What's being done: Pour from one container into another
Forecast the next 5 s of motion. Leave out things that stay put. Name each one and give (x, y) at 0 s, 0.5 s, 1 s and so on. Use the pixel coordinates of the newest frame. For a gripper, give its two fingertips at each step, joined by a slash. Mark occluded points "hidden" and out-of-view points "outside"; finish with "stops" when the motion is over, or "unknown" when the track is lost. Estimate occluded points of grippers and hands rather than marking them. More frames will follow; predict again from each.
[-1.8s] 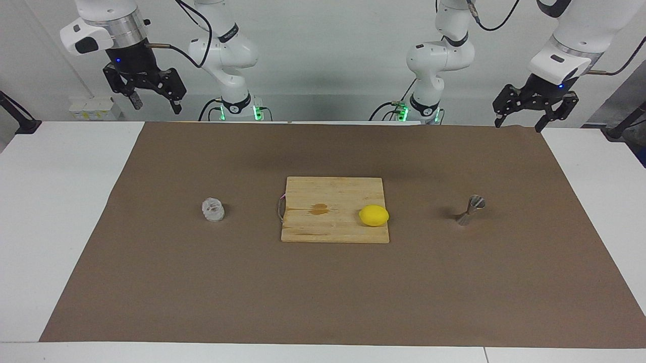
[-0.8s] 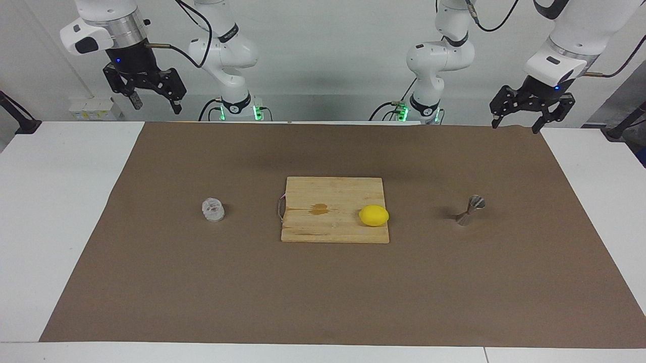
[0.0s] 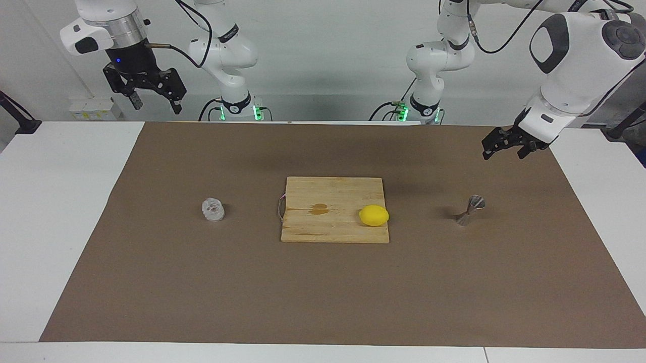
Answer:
robot's left gripper: (487, 157)/(520, 155) (497, 165)/(523, 160) (511, 177)/(525, 162) (517, 195)/(517, 174) (517, 211)/(510, 186) (506, 224)/(497, 198) (494, 226)/(485, 200) (486, 227)/(477, 203) (480, 226)/(472, 201) stops

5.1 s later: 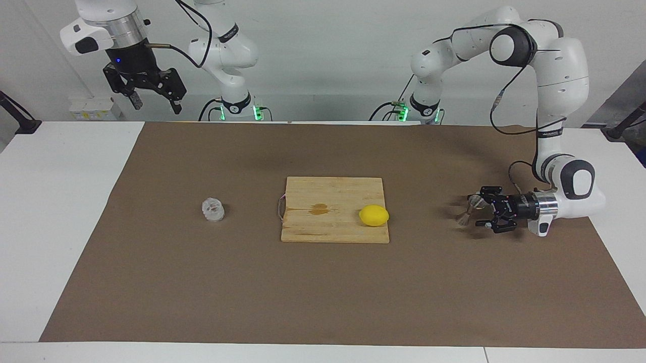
metal jigger: (470, 211) (470, 211) (470, 211) (470, 211) (470, 211) (470, 211) (464, 211) (451, 214) (429, 219) (395, 222) (355, 215)
robot's left gripper: (477, 223)/(469, 200) (473, 221)/(467, 202) (471, 219)/(467, 204) (471, 218)/(467, 205) (470, 216)/(467, 206) (469, 215)/(467, 208) (466, 215)/(463, 207) (453, 216)/(450, 208) (428, 226)/(425, 217) (395, 229)/(393, 220) (353, 222)/(351, 213)

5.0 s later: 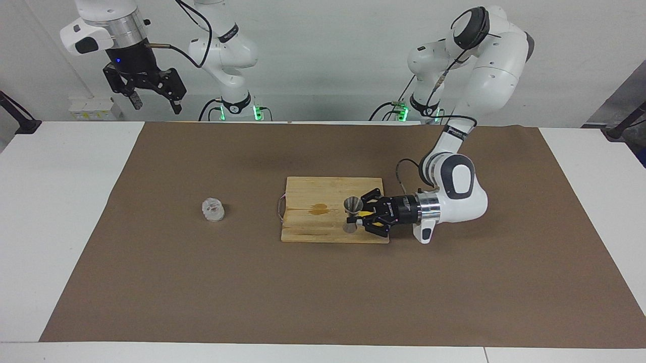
metal jigger: (352, 215) (327, 210) (327, 206) (330, 200) (332, 198) stops
robot's left gripper: (350, 222)/(348, 213) (323, 217)/(322, 208) (323, 213)/(322, 205) (327, 207)/(325, 199) (329, 206)/(327, 198) stops

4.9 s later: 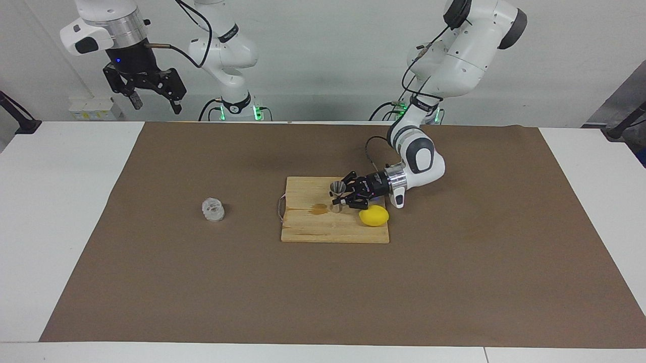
robot's left gripper: (333, 205)/(330, 197) (340, 211)/(332, 189) (342, 212)/(333, 189) (350, 214)/(339, 192) (359, 215)/(348, 193) (377, 212)/(368, 191) (416, 203)/(411, 183) (454, 198)/(454, 179) (474, 197)/(479, 179) (500, 190)/(511, 177) (514, 179)/(532, 172)
robot's right gripper: (141, 107)/(177, 111) (141, 107)/(177, 111) (141, 107)/(177, 111) (141, 107)/(177, 111) (141, 107)/(177, 111) (141, 107)/(177, 111) (141, 107)/(177, 111) (141, 107)/(177, 111) (138, 113)/(175, 113) (146, 137)/(183, 127) (158, 163)/(187, 144)

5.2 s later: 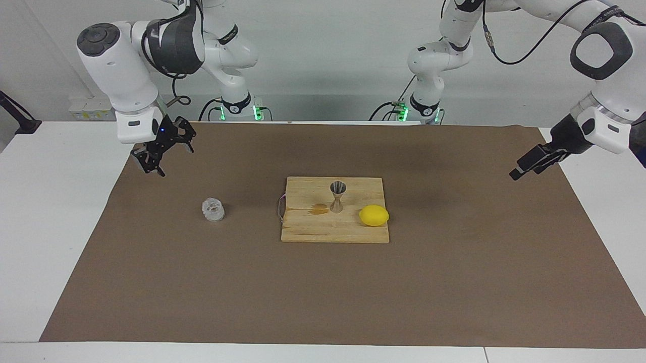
small clear glass: (213, 210) (213, 210) (213, 210) (213, 210) (213, 210) (213, 210) (217, 210) (226, 210) (239, 202) (251, 192) (267, 185)
robot's left gripper: (515, 177)/(535, 171) (521, 167)/(551, 167) (493, 137)/(529, 140) (487, 134)/(522, 137) (484, 134)/(518, 136) stops
robot's right gripper: (163, 173)/(190, 152) (182, 201)/(199, 176) (197, 211)/(209, 186) (204, 218)/(212, 193) (208, 222)/(214, 198) (211, 220)/(215, 204) (212, 219)/(216, 206) (223, 220)/(226, 206) (236, 211)/(240, 197) (249, 201)/(253, 187) (263, 194)/(268, 180)

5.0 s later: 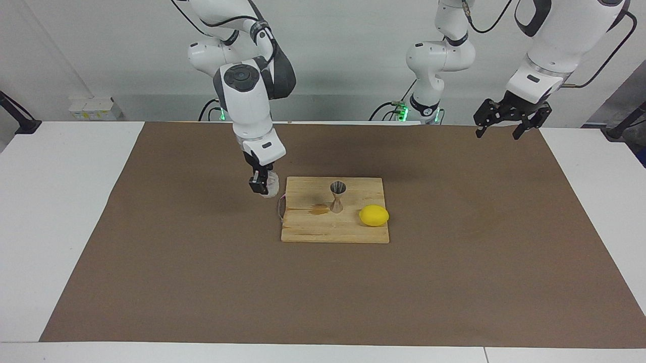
small clear glass: (268, 185) (279, 179) (294, 180) (306, 180) (310, 181) (311, 183) (315, 181) (315, 180) (318, 180) (322, 180) (324, 180)
robot's right gripper: (264, 194)/(269, 180) (274, 187)/(279, 173) (289, 188)/(294, 174) (303, 190)/(305, 177) (309, 192)/(311, 178) (307, 193)/(308, 180) (312, 190)/(312, 177) (314, 190)/(313, 177) (316, 190)/(316, 177) (320, 190)/(318, 178) (323, 189)/(321, 178)

